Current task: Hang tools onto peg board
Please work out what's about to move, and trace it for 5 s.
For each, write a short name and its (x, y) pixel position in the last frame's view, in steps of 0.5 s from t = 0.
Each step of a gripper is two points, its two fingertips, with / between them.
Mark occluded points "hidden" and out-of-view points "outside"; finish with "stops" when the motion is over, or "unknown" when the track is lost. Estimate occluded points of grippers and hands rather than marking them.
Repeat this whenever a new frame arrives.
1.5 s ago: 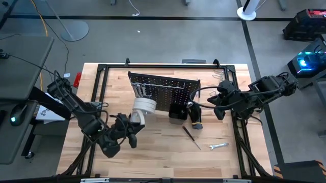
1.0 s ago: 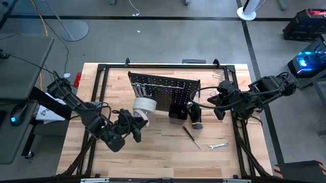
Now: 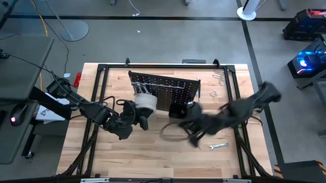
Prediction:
red and black screwdriver: (192, 137) (192, 137) (192, 137) (192, 137) (192, 137) (192, 137) (192, 137) (192, 137) hidden (188, 125) (185, 110)
silver wrench: (219, 146) (219, 146) (219, 146) (219, 146) (219, 146) hidden (219, 146) (219, 146) hidden (227, 147) (227, 147)
robot's left gripper: (150, 108)/(153, 110) (151, 111)/(154, 113) (148, 111)/(150, 113) (137, 110)/(137, 112) (129, 116)/(129, 119) (129, 141)/(129, 143) (129, 140)/(129, 142) (130, 139)/(130, 141) (125, 153)/(124, 154) (131, 146)/(129, 147) (135, 140)/(134, 142)
robot's right gripper: (179, 125)/(179, 125) (150, 120)/(150, 120) (149, 112)/(149, 112) (148, 118)/(148, 118) (171, 129)/(171, 129) (198, 155)/(200, 152) (188, 135)/(194, 131) (191, 134)/(193, 132) (207, 141)/(207, 141) (187, 124)/(187, 124) (186, 101)/(186, 101)

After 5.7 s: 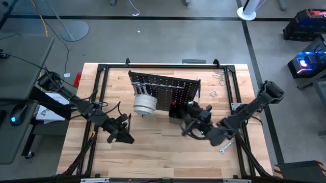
white tape roll: (144, 109) (144, 109) (144, 109) (144, 109) (144, 109) (144, 109) (144, 109) (144, 109) (144, 109) (144, 109) (151, 112)
silver wrench: (227, 147) hidden hidden hidden hidden hidden hidden hidden hidden (195, 155) (194, 153)
robot's left gripper: (134, 142)/(133, 143) (134, 141)/(133, 143) (134, 140)/(133, 142) (136, 138)/(135, 140) (136, 138)/(135, 140) (136, 137)/(135, 139) (136, 137)/(135, 139) (136, 136)/(136, 138) (135, 142)/(135, 144) (147, 148)/(147, 150) (165, 154)/(165, 154)
robot's right gripper: (180, 110)/(185, 105) (206, 150)/(208, 148) (222, 154)/(222, 154) (226, 148)/(226, 148) (215, 152)/(215, 152) (193, 156)/(193, 156) (205, 152)/(205, 152) (210, 148)/(210, 148) (197, 144)/(197, 144) (183, 144)/(183, 144) (203, 159)/(203, 159)

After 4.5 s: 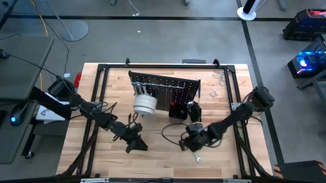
white tape roll: (144, 109) (151, 112) (158, 115) stops
red and black screwdriver: (174, 108) (180, 108) (185, 107) stops
black pegboard: (165, 92) (170, 93) (175, 93) stops
robot's left gripper: (147, 148)/(147, 150) (165, 154)/(165, 154) (164, 158)/(164, 158) (149, 163)/(149, 163) (135, 164)/(135, 164) (134, 164)/(134, 164) (140, 162)/(140, 162) (141, 161)/(141, 161) (142, 160)/(142, 160) (141, 161)/(141, 161) (145, 159)/(145, 159)
robot's right gripper: (183, 144)/(183, 144) (203, 159)/(203, 159) (198, 159)/(198, 159) (193, 146)/(193, 146) (186, 143)/(186, 143) (169, 146)/(169, 146) (186, 145)/(186, 145) (184, 142)/(184, 142) (185, 143)/(185, 143) (167, 149)/(167, 149) (192, 153)/(192, 153)

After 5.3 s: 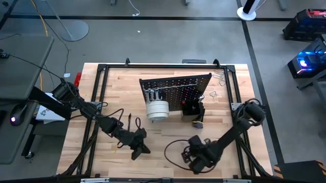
robot's left gripper: (150, 153)/(150, 153) (148, 158)/(148, 158) (160, 162)/(160, 162) (179, 155)/(179, 155) (178, 152)/(178, 152) (176, 155)/(176, 155) (176, 157)/(176, 157) (179, 153)/(179, 153) stops
robot's right gripper: (190, 148)/(190, 148) (179, 147)/(179, 147) (178, 141)/(178, 141) (194, 142)/(194, 142) (198, 143)/(198, 143) (198, 143)/(198, 143) (198, 143)/(198, 143) (198, 143)/(198, 143) (203, 149)/(203, 149) (199, 167)/(202, 164) (192, 159)/(197, 153)

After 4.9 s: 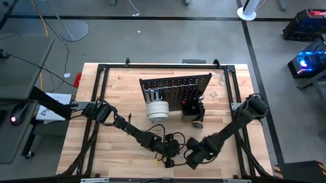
silver wrench: (186, 158) hidden hidden (192, 158) (178, 152) (167, 129) (155, 107) (161, 103) (169, 109) (173, 105) (159, 101)
robot's left gripper: (176, 153)/(176, 153) (177, 152)/(177, 152) (178, 152)/(178, 152) (172, 156)/(172, 156) (170, 166)/(170, 166) (143, 131)/(143, 131) (129, 121)/(129, 121) (123, 124)/(123, 124) (121, 126)/(121, 126) (120, 126)/(120, 126) (122, 123)/(122, 123)
robot's right gripper: (193, 159)/(198, 153) (192, 164)/(195, 158) (196, 156)/(197, 156) (200, 162)/(200, 162) (183, 159)/(183, 159) (169, 134)/(169, 134) (154, 115)/(154, 115) (161, 110)/(161, 110) (169, 114)/(169, 114) (168, 116)/(168, 116) (157, 112)/(157, 112)

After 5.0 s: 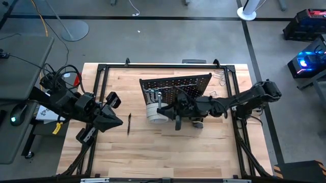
silver wrench: (159, 101) (160, 101) (163, 97) (162, 98) (160, 100) (161, 99) (161, 98) (160, 96) stops
robot's left gripper: (122, 123)/(122, 123) (122, 123)/(122, 123) (123, 123)/(123, 123) (123, 123)/(123, 123) (124, 122)/(124, 122) (124, 122)/(124, 122) (123, 120)/(123, 120) (121, 119)/(121, 119) (124, 121)/(124, 121) (126, 120)/(126, 120) (136, 135)/(136, 139)
robot's right gripper: (157, 112)/(157, 112) (157, 110)/(157, 110) (162, 106)/(162, 106) (161, 107)/(161, 107) (159, 109)/(159, 109) (159, 108)/(160, 108) (162, 109)/(163, 106) (173, 108)/(175, 104) (184, 126)/(186, 121) (192, 138)/(194, 133) (198, 144)/(199, 139)

